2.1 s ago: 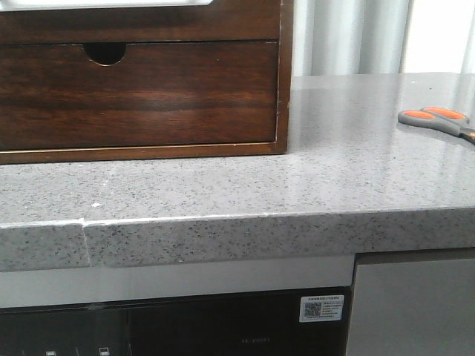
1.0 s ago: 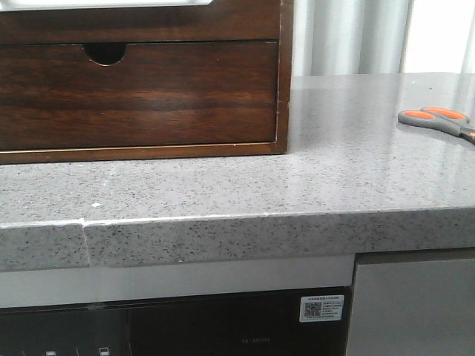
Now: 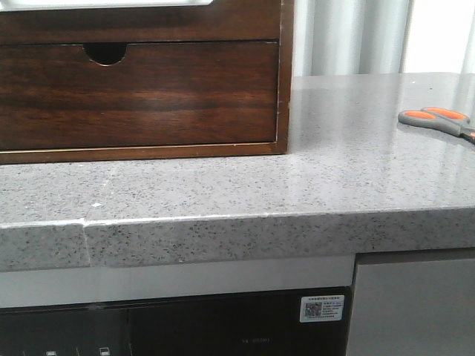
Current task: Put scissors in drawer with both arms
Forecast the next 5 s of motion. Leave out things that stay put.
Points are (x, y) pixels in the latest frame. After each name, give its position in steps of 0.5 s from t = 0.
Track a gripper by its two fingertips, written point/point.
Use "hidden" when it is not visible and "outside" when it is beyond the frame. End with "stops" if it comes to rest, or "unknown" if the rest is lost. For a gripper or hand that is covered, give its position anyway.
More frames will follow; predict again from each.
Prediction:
left gripper: outside outside outside outside outside outside outside outside (19, 8)/(23, 0) (31, 8)/(33, 0) (20, 8)/(21, 0)

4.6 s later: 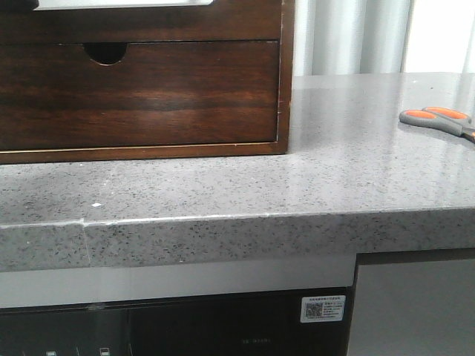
wooden drawer with white handle: (130, 16) (131, 18) (133, 20) (139, 23) stops
left gripper: (33, 8)/(35, 0) (16, 8)/(17, 0) (2, 8)/(3, 0) outside outside outside outside outside outside outside outside
right gripper: outside outside outside outside outside outside outside outside (466, 51)/(474, 46) (459, 126)/(474, 119) (461, 141)/(474, 134)

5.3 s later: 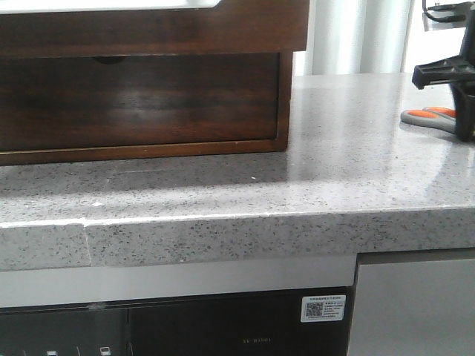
grey and orange scissors: (453, 125) (454, 79) (450, 13) hidden hidden hidden hidden hidden hidden hidden hidden
right gripper: (465, 141)/(474, 134) (472, 96)/(474, 92) (474, 30)/(474, 25) outside outside outside outside outside outside outside outside

